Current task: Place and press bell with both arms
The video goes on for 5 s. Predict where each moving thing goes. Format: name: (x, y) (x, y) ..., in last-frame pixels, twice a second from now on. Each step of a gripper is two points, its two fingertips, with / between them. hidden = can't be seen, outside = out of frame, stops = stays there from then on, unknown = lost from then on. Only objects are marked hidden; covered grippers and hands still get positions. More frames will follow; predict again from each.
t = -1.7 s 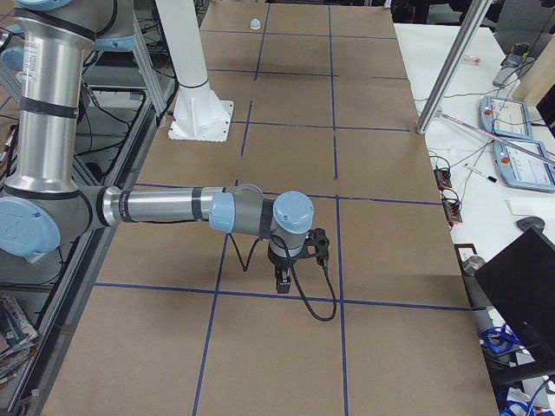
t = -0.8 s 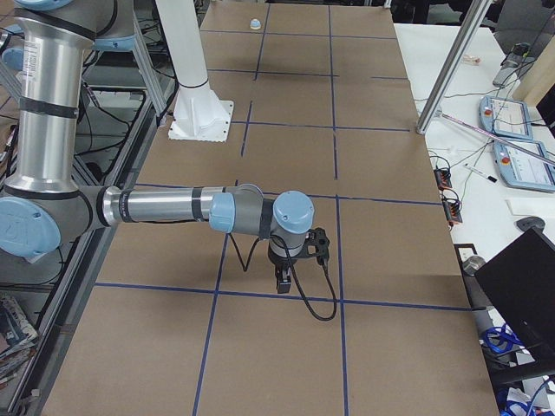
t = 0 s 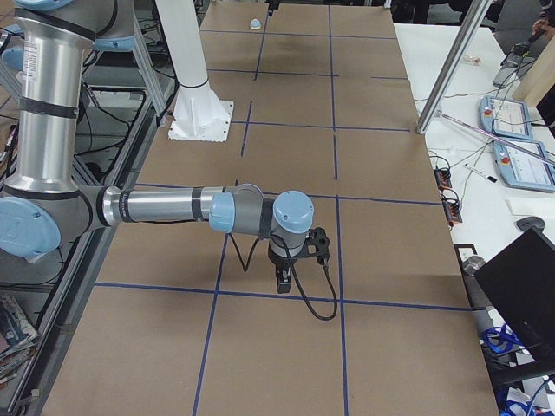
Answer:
small blue and white bell: (255, 24) (255, 24) (255, 24) (255, 24) (255, 24) (255, 24) (255, 24) (266, 32) (281, 41) (296, 51) (313, 78)
robot's left gripper: (276, 13)/(270, 19) (263, 17)/(257, 23) (258, 19)/(252, 24) (256, 20)/(251, 26) (256, 22)/(251, 28) (257, 24)/(252, 30) (256, 26)/(252, 30) (263, 28)/(260, 32) (280, 33)/(278, 39) (296, 50)/(297, 56) (310, 81)/(313, 88)

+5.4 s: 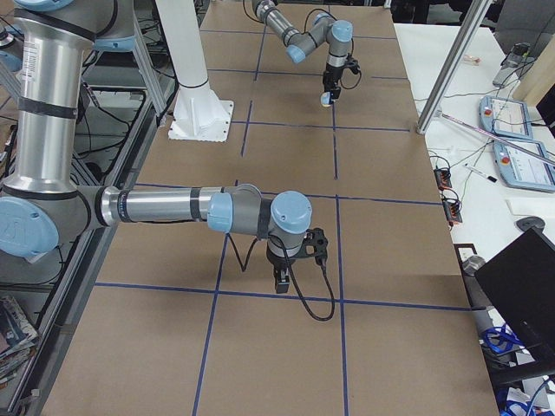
small blue and white bell: (327, 100) (332, 109) (336, 118) (338, 121) stops
robot's left gripper: (324, 98)/(329, 106) (334, 115)/(339, 123) (334, 120)/(339, 127) (334, 119)/(341, 128) (337, 114)/(345, 124) (346, 95)/(352, 105) (341, 60)/(342, 70) (335, 23)/(332, 31) (321, 1)/(318, 9) outside/(303, 2) outside/(301, 2)
robot's right gripper: (276, 257)/(279, 287) (276, 257)/(279, 287) (276, 257)/(279, 287) (276, 257)/(279, 287) (277, 257)/(279, 287) (280, 251)/(284, 281) (288, 241)/(292, 270) (310, 207)/(318, 234) (324, 156)/(333, 179) (327, 121)/(332, 137) (337, 108)/(338, 116)

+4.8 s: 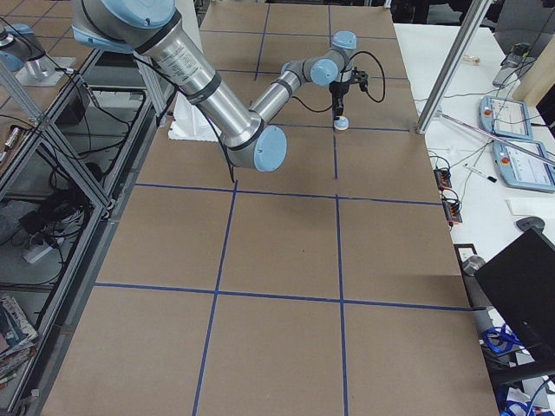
robot's right gripper: (334, 111)/(336, 121) (340, 111)/(340, 112) (342, 116)/(342, 116) (342, 115)/(342, 115) (340, 119)/(340, 119) (341, 116)/(341, 116) (348, 103)/(348, 105) (358, 111)/(362, 124) (354, 152)/(364, 171) (326, 208)/(337, 232) (289, 254)/(293, 283)

